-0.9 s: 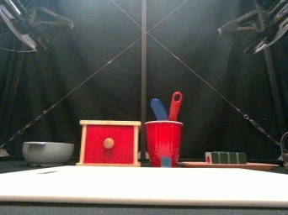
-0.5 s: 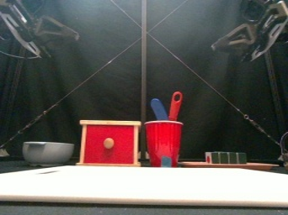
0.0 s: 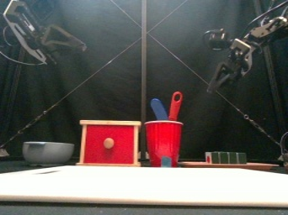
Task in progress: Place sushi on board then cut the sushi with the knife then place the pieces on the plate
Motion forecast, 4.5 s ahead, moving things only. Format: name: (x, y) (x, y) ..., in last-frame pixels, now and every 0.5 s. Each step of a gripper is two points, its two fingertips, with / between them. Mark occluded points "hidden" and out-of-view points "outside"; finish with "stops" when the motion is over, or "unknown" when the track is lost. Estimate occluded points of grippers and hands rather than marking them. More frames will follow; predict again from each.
green toy sushi roll: (226, 158) (226, 158) (226, 158) (226, 158) (226, 158) (224, 154) (222, 141) (220, 129) (218, 121) (216, 113)
robot's left gripper: (79, 46)/(79, 45) (79, 48)/(79, 48) (80, 49)/(80, 49) (80, 50)/(80, 50) (80, 52)/(80, 52) (80, 52)/(80, 52) (79, 53)/(79, 53) (77, 57)/(77, 57) (75, 60)/(75, 60) (74, 61)/(74, 61)
robot's right gripper: (210, 87)/(210, 88) (219, 109)/(217, 111) (227, 126)/(221, 128) (224, 140)/(218, 142) (228, 153)/(222, 155) (226, 155)/(222, 156) (219, 136)/(223, 140) (215, 118)/(228, 125) (210, 104)/(230, 113) (196, 103)/(223, 110)

